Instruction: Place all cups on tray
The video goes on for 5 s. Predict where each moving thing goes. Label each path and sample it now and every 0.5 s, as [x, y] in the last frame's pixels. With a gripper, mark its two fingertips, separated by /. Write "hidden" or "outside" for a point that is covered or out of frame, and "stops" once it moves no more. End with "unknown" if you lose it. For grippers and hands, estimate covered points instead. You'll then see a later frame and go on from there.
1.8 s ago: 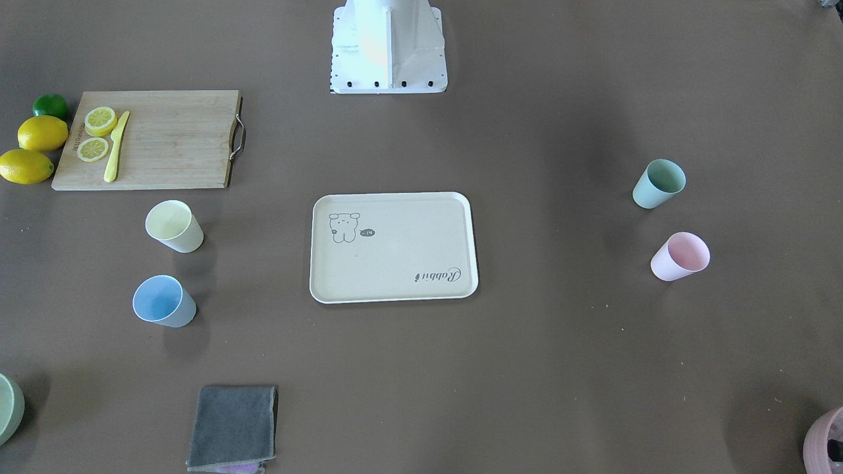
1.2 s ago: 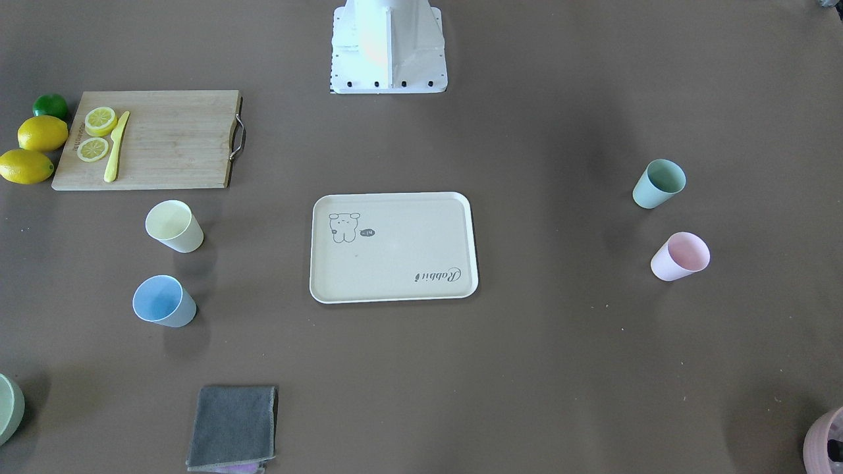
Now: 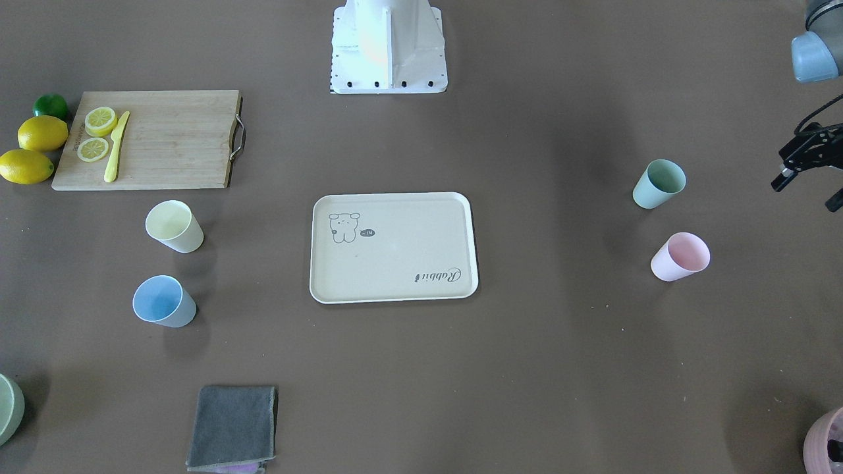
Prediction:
cream cup: [174, 226] [174, 226] [174, 226] [174, 226] [174, 226] [174, 226] [174, 226] [174, 226] [168, 221] [160, 214] [225, 204]
green cup: [659, 183] [659, 183] [659, 183] [659, 183] [659, 183] [659, 183] [659, 182] [660, 182] [651, 176] [640, 168] [581, 173]
robot's left gripper: [826, 208]/[775, 189] [768, 178]/[726, 166] [722, 181]/[684, 173] [714, 181]/[677, 173] [713, 181]/[676, 173] [712, 181]/[676, 172] [710, 180]/[674, 172] [696, 182]/[670, 176] [677, 179]/[676, 179] [665, 171]/[664, 171] [604, 177]/[603, 177]
robot's right gripper: outside [61, 195]/[8, 194] [93, 202]/[41, 198] [120, 209]/[67, 206] [160, 218]/[112, 217] [165, 223]/[122, 222] [168, 223]/[127, 223] [165, 227]/[130, 226] [151, 228]/[147, 228] [142, 217]/[140, 217] [209, 204]/[207, 204]

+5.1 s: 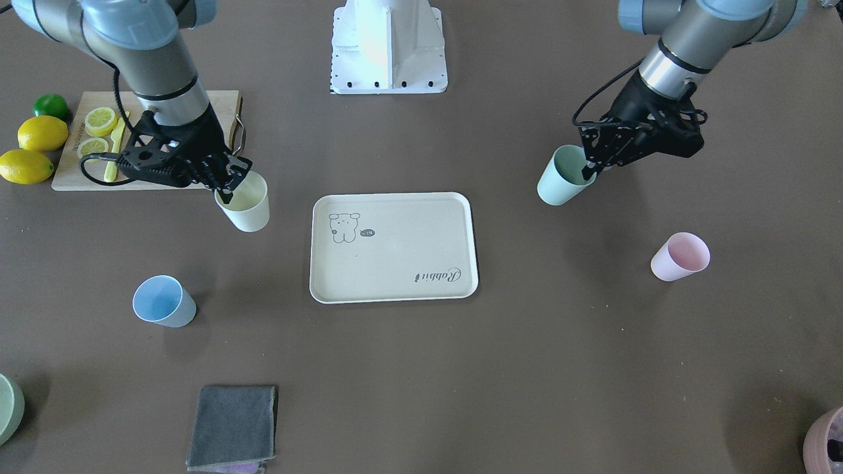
cream cup: [244, 201] [294, 190] [328, 188] [333, 201] [335, 211] stops
green cup: [565, 175] [490, 178] [440, 184] [441, 195] [442, 199] stops
robot's left gripper: [585, 178]/[584, 178] [486, 174]/[484, 174] [459, 184]/[457, 184] [461, 195]/[460, 195] [461, 200]/[460, 200] [461, 200]/[460, 200] [462, 200]/[460, 200] [471, 196]/[448, 195] [519, 186]/[469, 183] [632, 206]/[576, 200] [749, 247]/[690, 236]
robot's right gripper: [229, 199]/[227, 198] [288, 178]/[286, 178] [314, 185]/[312, 185] [315, 197]/[314, 197] [322, 210]/[320, 209] [324, 212]/[319, 211] [332, 211]/[314, 207] [342, 206]/[301, 199] [305, 208]/[254, 200] [172, 240]/[112, 235] [88, 269]/[23, 266]

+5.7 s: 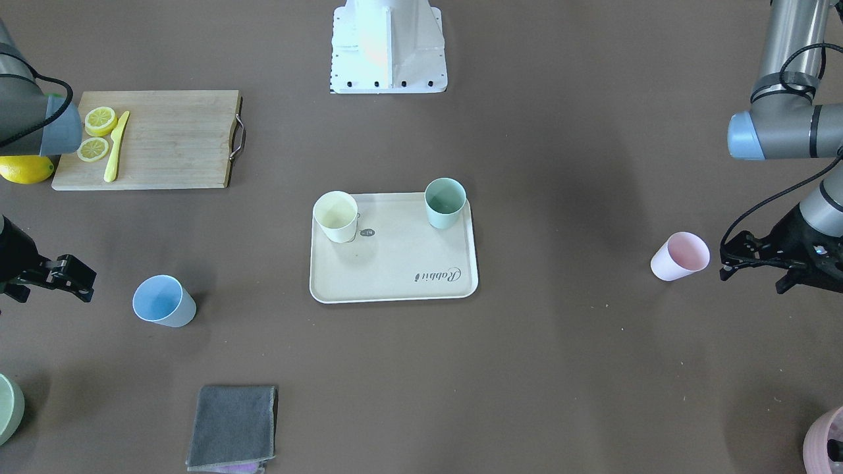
blue cup: [165, 302] [165, 302] [165, 302] [165, 302] [165, 302] [165, 302] [166, 300] [171, 294] [176, 288] [205, 275] [269, 253]
pink cup: [680, 257] [680, 257] [680, 257] [680, 257] [680, 257] [680, 257] [678, 255] [669, 248] [660, 241] [617, 234] [527, 228]
robot's left gripper: [776, 289]/[723, 277] [749, 271]/[702, 260] [735, 259]/[692, 248] [734, 260]/[692, 248] [736, 261]/[694, 250] [737, 261]/[694, 250] [728, 262]/[698, 254] [710, 259]/[709, 258] [699, 250]/[697, 250] [651, 234]/[650, 234] [546, 232]/[545, 232]
robot's right gripper: [88, 296]/[30, 297] [91, 294]/[33, 294] [100, 290]/[48, 291] [120, 291]/[74, 291] [143, 291]/[99, 290] [150, 291]/[112, 290] [152, 291]/[132, 290] [147, 291]/[144, 291] [146, 287]/[144, 287] [183, 271]/[181, 271] [256, 245]/[254, 244]

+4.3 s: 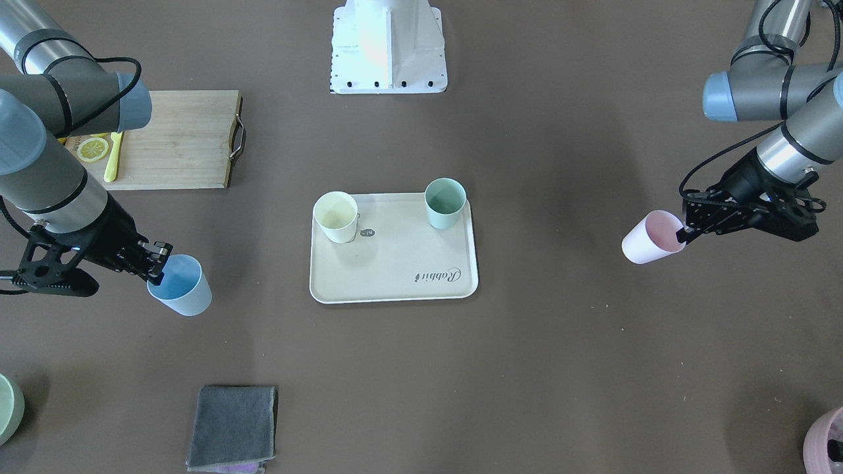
blue cup: [179, 284] [242, 262] [303, 241] [318, 239] [324, 250] [327, 266] stops
pink cup: [655, 237] [564, 231] [478, 225] [450, 221] [443, 223] [445, 227] [447, 233] [449, 239] [452, 243] stops
robot's left gripper: [681, 240]/[680, 240] [592, 232]/[591, 232] [502, 226]/[501, 226] [469, 219]/[468, 219] [462, 218]/[460, 218] [467, 224]/[465, 224] [475, 237]/[474, 237] [473, 239]/[472, 239] [474, 238]/[467, 238] [496, 230]/[450, 230] [565, 216]/[511, 212]
robot's right gripper: [159, 280]/[157, 280] [228, 256]/[226, 256] [285, 231]/[283, 231] [308, 227]/[306, 226] [302, 242]/[300, 242] [309, 258]/[307, 257] [315, 258]/[313, 258] [318, 254]/[317, 254] [328, 260]/[302, 254] [324, 270]/[275, 260] [221, 278]/[166, 272]

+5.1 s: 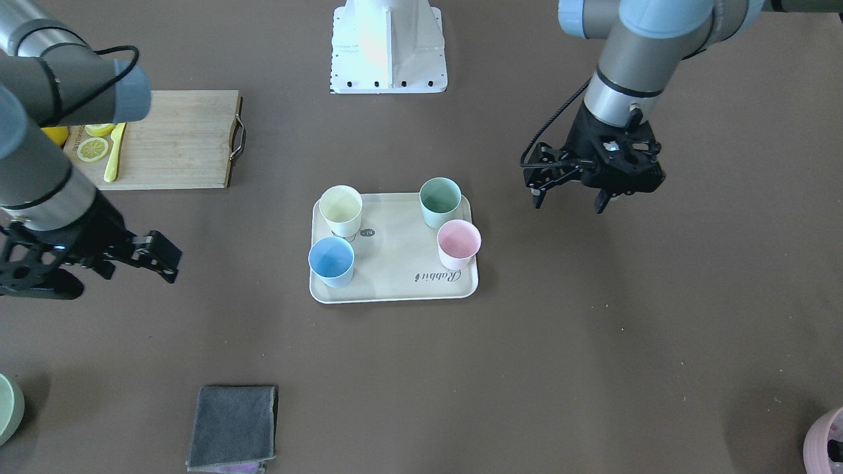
robot's left gripper: [593, 211]/[537, 207] [744, 206]/[681, 195] outside/[797, 177] outside/[840, 161] outside outside outside stops
robot's right gripper: [175, 277]/[117, 273] outside outside outside outside outside outside outside outside stops

